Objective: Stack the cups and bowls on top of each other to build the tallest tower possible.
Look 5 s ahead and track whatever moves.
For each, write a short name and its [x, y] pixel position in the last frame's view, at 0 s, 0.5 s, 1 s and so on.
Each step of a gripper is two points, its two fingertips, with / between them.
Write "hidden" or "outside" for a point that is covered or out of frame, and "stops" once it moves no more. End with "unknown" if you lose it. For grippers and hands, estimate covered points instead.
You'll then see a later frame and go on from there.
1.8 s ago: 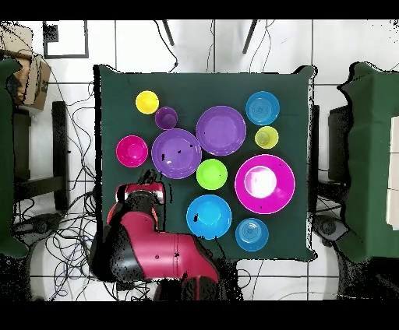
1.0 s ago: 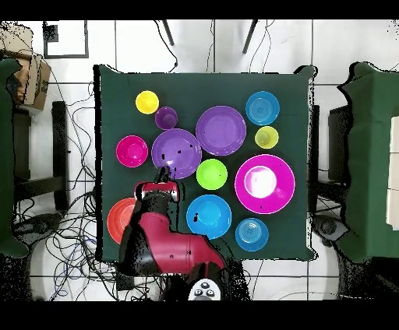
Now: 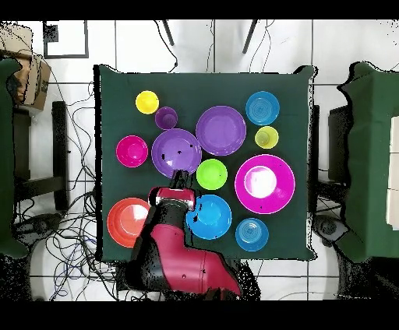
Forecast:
gripper: [182, 170]/[182, 170] [170, 168]/[175, 169] [159, 169]/[175, 170] [165, 169]/[180, 170] [170, 173]/[184, 174] [168, 173]/[183, 173] [172, 171]/[185, 172] [176, 175]/[189, 174] [180, 176]/[193, 176] [186, 173]/[199, 174] [198, 183]/[210, 184]

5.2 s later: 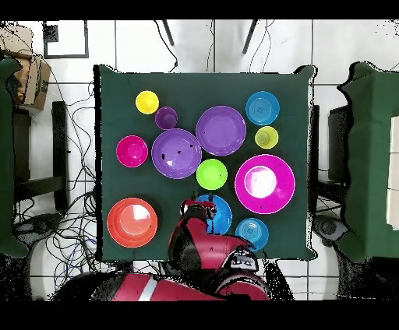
large blue bowl: [209, 217] [213, 221] [213, 221] [214, 217] [214, 214] [213, 208] [209, 205] [210, 203] [208, 198] [201, 197] [200, 196]
gripper: [198, 195]/[209, 196] [192, 208]/[203, 209] [191, 208]/[200, 209] [195, 208]/[196, 208] [195, 206]/[196, 206] [194, 201]/[194, 201] [189, 199]/[189, 199] [189, 195]/[189, 195] [185, 187]/[185, 187] [179, 187]/[179, 187] [178, 184]/[178, 184]

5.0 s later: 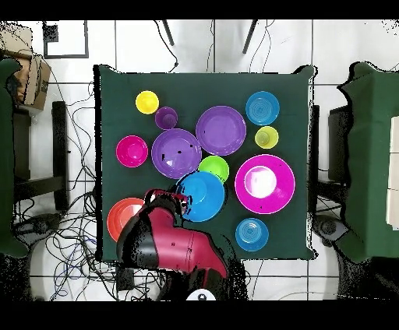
large blue bowl: [200, 196] [196, 189] [189, 170] [187, 148] [187, 135] [185, 131] [184, 133] [181, 138] [175, 141] [175, 141] [173, 138]
gripper: [178, 184]/[178, 184] [174, 175]/[174, 175] [166, 154]/[166, 154] [169, 128]/[169, 128] [170, 114]/[170, 114] [168, 108]/[168, 108] [168, 111]/[168, 111] [165, 117]/[165, 117] [161, 121]/[161, 121] [161, 120]/[161, 120] [159, 118]/[159, 118]

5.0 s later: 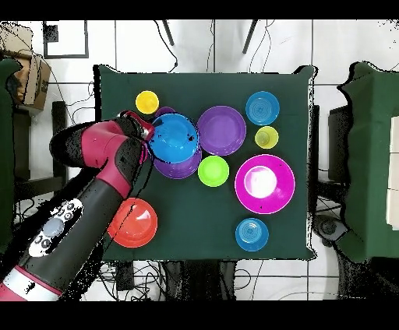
large blue bowl: [173, 138] [170, 134] [168, 134] [166, 133] [163, 126] [162, 122] [162, 121] [162, 121] [164, 120] [161, 118] [158, 116]
gripper: [159, 118]/[159, 118] [155, 113]/[155, 113] [155, 113]/[155, 113] [153, 112]/[153, 112] [148, 111]/[148, 111] [147, 107]/[147, 107] [147, 106]/[147, 106] [147, 106]/[147, 106] [149, 102]/[149, 102] [148, 95]/[148, 95] [145, 93]/[145, 93]

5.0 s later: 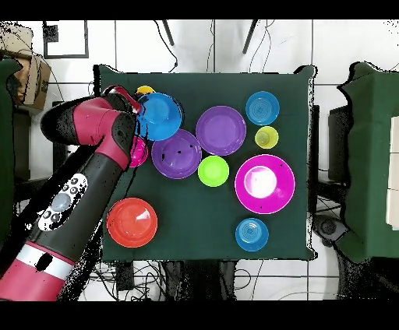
large blue bowl: [158, 116] [158, 116] [156, 123] [159, 135] [166, 136] [166, 124] [162, 117] [161, 113] [167, 116] [174, 119] [176, 120]
gripper: [145, 93]/[145, 93] [144, 94]/[144, 94] [144, 101]/[144, 101] [149, 114]/[149, 114] [157, 115]/[157, 115] [154, 101]/[154, 101] [146, 92]/[146, 92] [146, 89]/[146, 89] [154, 94]/[154, 94] [162, 98]/[162, 98] [164, 99]/[164, 99]

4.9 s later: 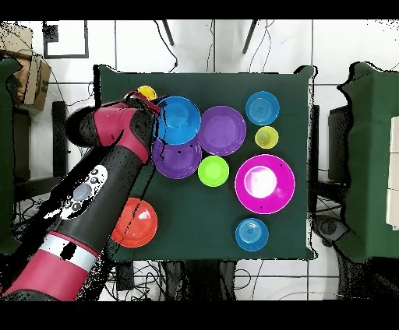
large blue bowl: [176, 120] [173, 121] [169, 119] [170, 114] [171, 108] [170, 108] [168, 107] [167, 115] [156, 120] [154, 118] [153, 116]
bright yellow cup: [145, 97] [145, 97] [145, 97] [145, 98] [145, 98] [144, 97] [144, 97] [147, 97] [147, 91] [153, 75] [158, 65]
purple cup: [165, 106] [165, 106] hidden hidden hidden hidden hidden hidden [172, 104] stops
gripper: [164, 99]/[164, 99] [160, 99]/[160, 99] [155, 97]/[155, 97] [154, 95]/[154, 95] [154, 93]/[154, 93] [152, 92]/[152, 92] [148, 90]/[153, 94] [144, 89]/[155, 96] stops

